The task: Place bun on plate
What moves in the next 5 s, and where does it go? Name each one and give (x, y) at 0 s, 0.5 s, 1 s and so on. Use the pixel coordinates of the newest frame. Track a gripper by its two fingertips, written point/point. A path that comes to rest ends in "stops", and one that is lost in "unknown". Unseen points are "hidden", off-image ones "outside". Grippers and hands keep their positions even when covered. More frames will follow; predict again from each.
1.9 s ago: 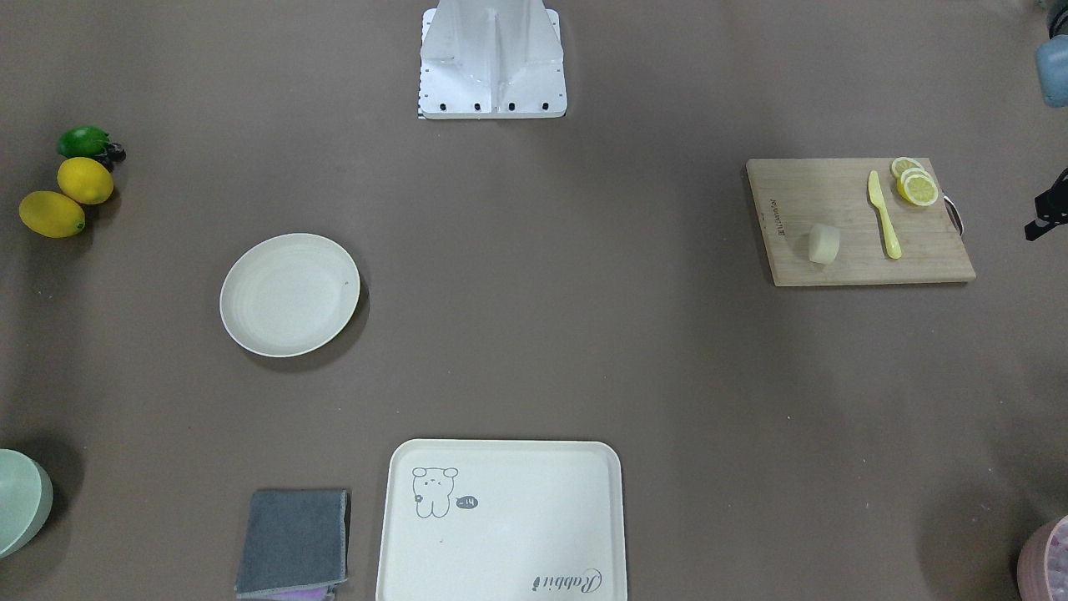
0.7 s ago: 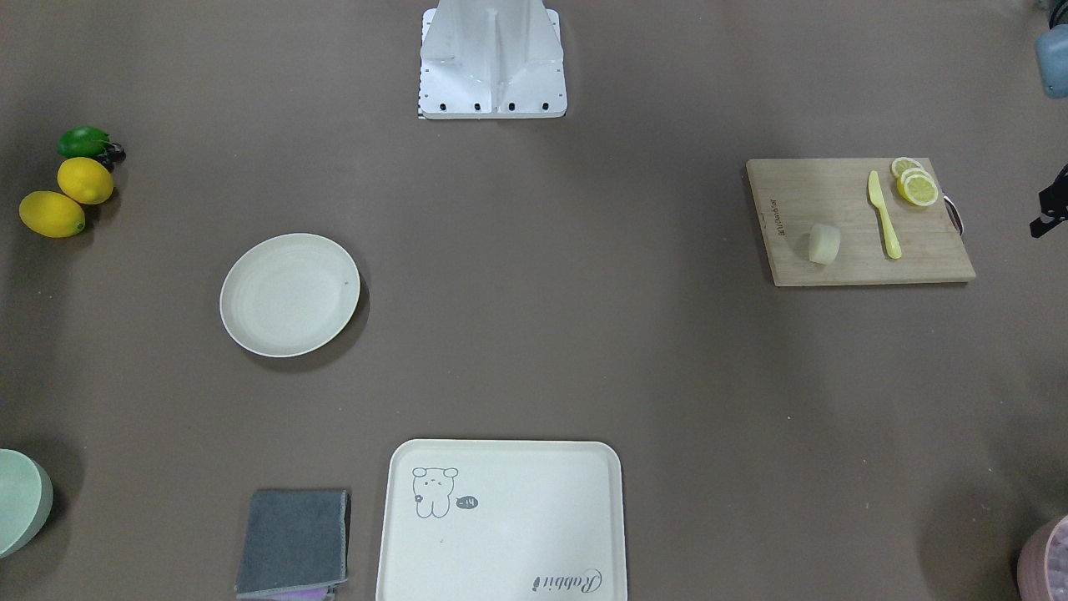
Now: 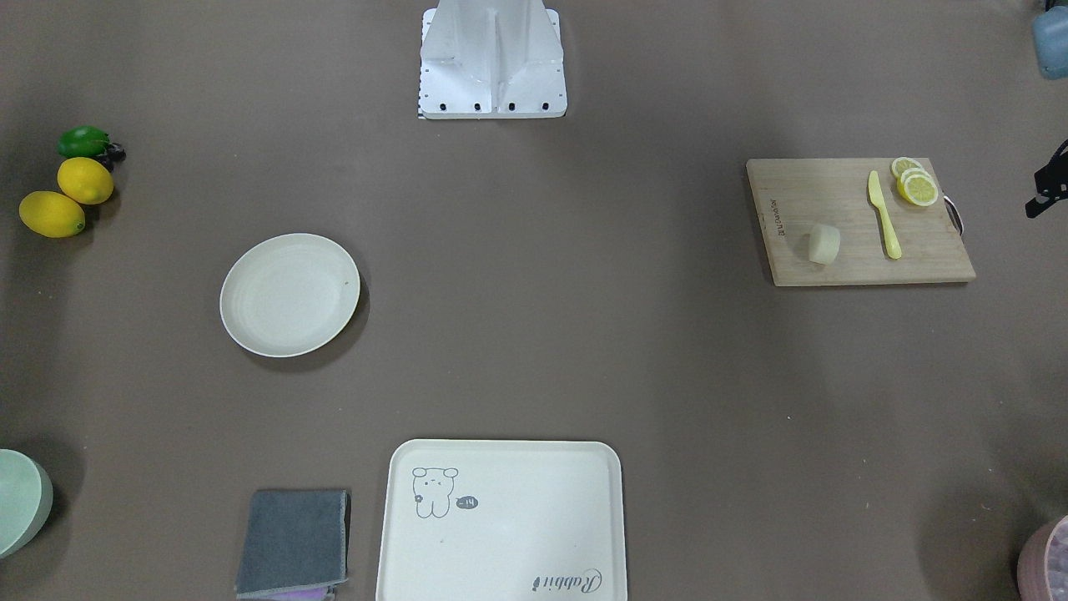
round white plate: (290, 296) (290, 296) (290, 296) (290, 296) (290, 296) (290, 296) (290, 296) (290, 296) (290, 296) (286, 302) (312, 301)
robot's right gripper: outside outside outside outside outside (47, 304)/outside (151, 302)/(88, 320) (223, 299)/(167, 316) (232, 310)/(190, 322) (226, 320)/(216, 323) (244, 313)/(241, 314)

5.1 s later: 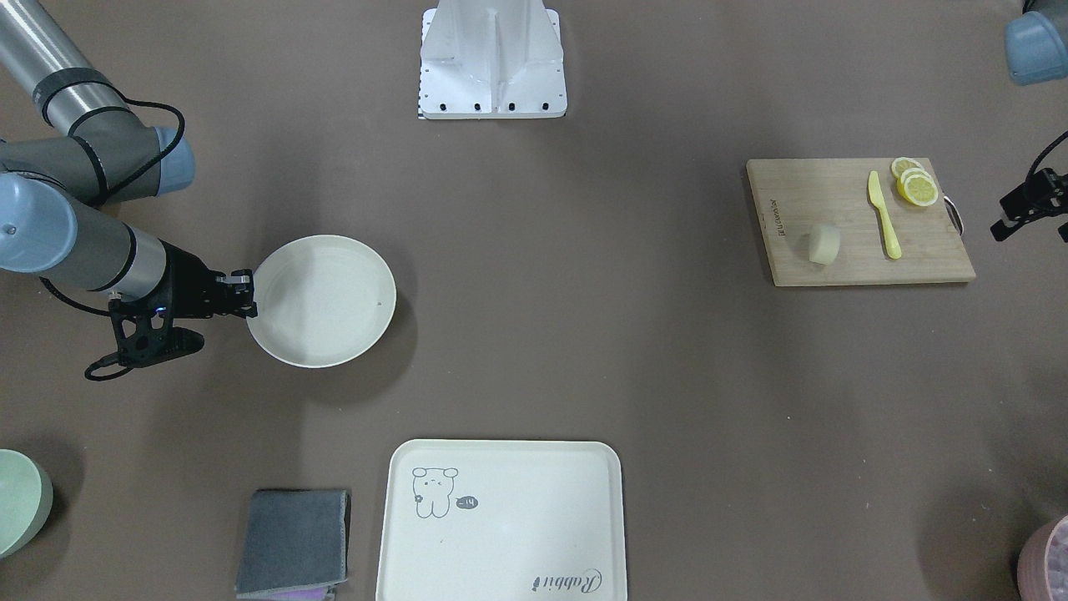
round white plate: (320, 300) (387, 278) (453, 255) (481, 243) (492, 234) (500, 229) stops
pale cream bun: (823, 244) (823, 244) (823, 244) (823, 244) (823, 244) (825, 244) (829, 245) (808, 242) (739, 239) (633, 237) (527, 234)
robot's left gripper: (1049, 233)/(988, 232) (923, 259)/(865, 259) (857, 255)/(801, 251) (841, 248)/(788, 241) (842, 246)/(791, 238) (841, 246)/(797, 240) (835, 245)/(808, 242) (814, 241)/(801, 239) (741, 248)/(726, 245) (587, 236)/(572, 235) (510, 232)/(494, 232)
robot's right gripper: (256, 311)/(254, 312) (339, 289)/(337, 290) (399, 260)/(396, 261) (422, 246)/(419, 247) (439, 239)/(437, 240) (452, 241)/(439, 245) (466, 251)/(420, 263) (420, 285)/(363, 294) (284, 328)/(224, 337) (181, 343)/(119, 355) (146, 345)/(84, 358)

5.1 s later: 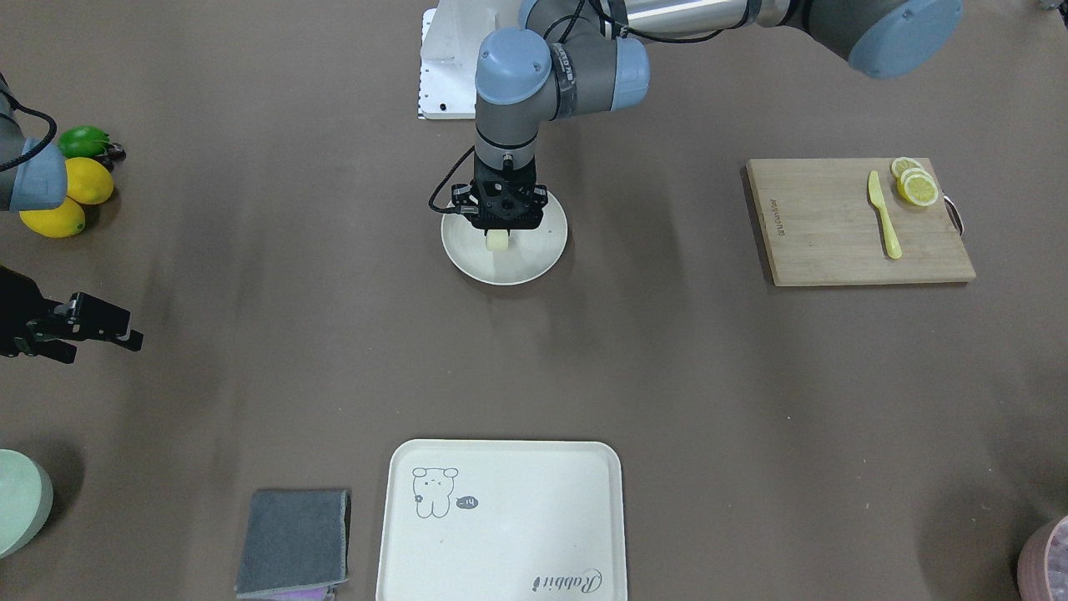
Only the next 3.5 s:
robot's left gripper: (505, 234)/(488, 234) (511, 238)/(489, 238) (565, 239)/(508, 239) (739, 269)/(675, 261) (980, 286)/(909, 268) outside/(1033, 245) outside/(1043, 237) outside/(1036, 234)
robot's right gripper: (140, 344)/(78, 357) (140, 343)/(77, 355) (127, 346)/(64, 357) (28, 355)/outside outside outside outside outside

